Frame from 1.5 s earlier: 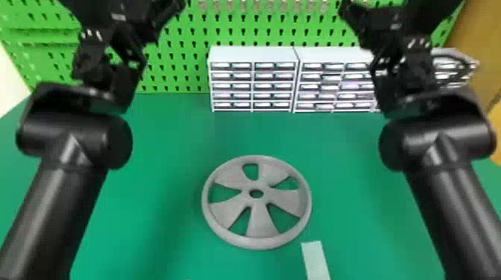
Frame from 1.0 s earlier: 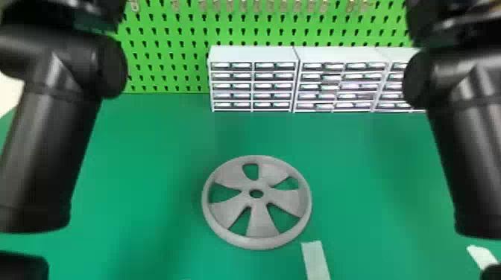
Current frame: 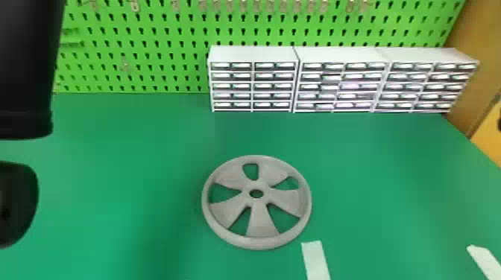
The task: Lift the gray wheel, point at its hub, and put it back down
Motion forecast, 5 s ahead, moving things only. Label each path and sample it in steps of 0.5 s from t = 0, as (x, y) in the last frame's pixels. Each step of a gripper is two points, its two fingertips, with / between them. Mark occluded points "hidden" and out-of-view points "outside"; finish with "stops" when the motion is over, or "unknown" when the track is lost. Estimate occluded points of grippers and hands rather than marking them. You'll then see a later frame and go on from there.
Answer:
robot's left gripper: outside outside outside outside outside outside outside outside outside outside (140, 3)/(193, 11)
robot's right gripper: outside outside outside outside outside outside outside outside outside outside (314, 38)/(362, 34)

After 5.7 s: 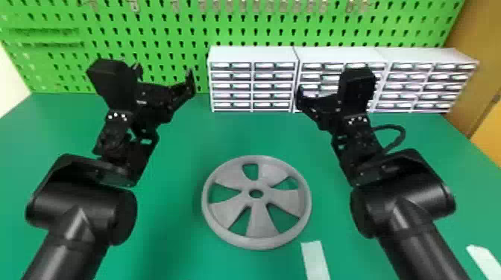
robot's left gripper: (145, 64)/(192, 71) (151, 94)/(193, 99) (147, 93)/(190, 98) (144, 84)/(188, 89) (145, 77)/(189, 82) stops
robot's right gripper: (302, 84)/(348, 76) (306, 101)/(351, 95) (308, 99)/(353, 93) (305, 90)/(351, 83) (310, 87)/(356, 80) (313, 89)/(360, 82) (318, 85)/(366, 79) (317, 88)/(365, 81) (315, 89)/(362, 82) stops

